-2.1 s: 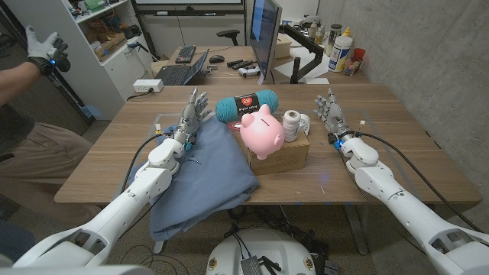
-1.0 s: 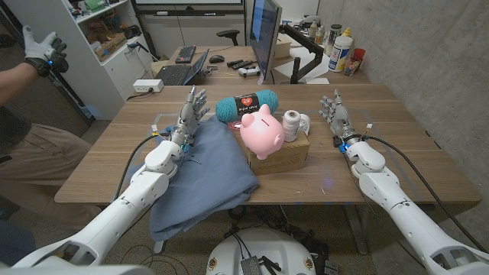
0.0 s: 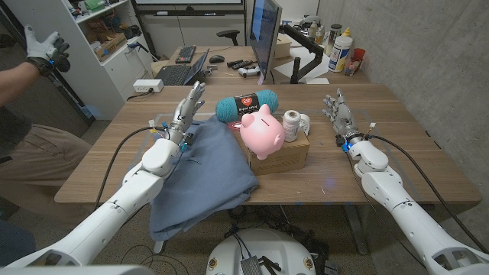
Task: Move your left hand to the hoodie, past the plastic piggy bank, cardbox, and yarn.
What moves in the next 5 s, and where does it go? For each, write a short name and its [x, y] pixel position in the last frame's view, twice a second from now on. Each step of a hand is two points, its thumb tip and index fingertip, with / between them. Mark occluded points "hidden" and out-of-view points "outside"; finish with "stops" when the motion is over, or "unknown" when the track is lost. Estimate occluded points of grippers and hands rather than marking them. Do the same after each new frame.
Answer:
left robot hand: [198, 82]/[205, 84] [202, 85]/[204, 85] [206, 88]/[204, 86] [205, 90]/[202, 87] [204, 92]/[200, 89] [206, 95]/[200, 90] [210, 98]/[202, 90] [214, 100]/[206, 91] [219, 103]/[209, 92] [222, 108]/[210, 96] [222, 113]/[209, 99]

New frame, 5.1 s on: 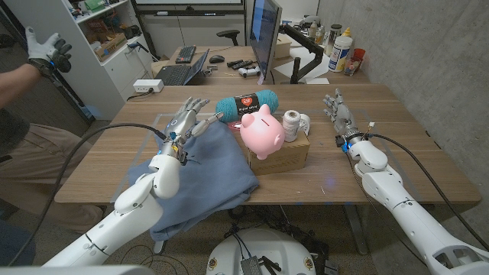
left robot hand: [222, 114]/[209, 100] [221, 118]/[207, 104] [219, 121]/[205, 108] [218, 125]/[204, 112] [217, 129]/[203, 115] [218, 132]/[204, 119] [219, 135]/[206, 123] [220, 138]/[205, 125] [219, 139]/[205, 126] stops

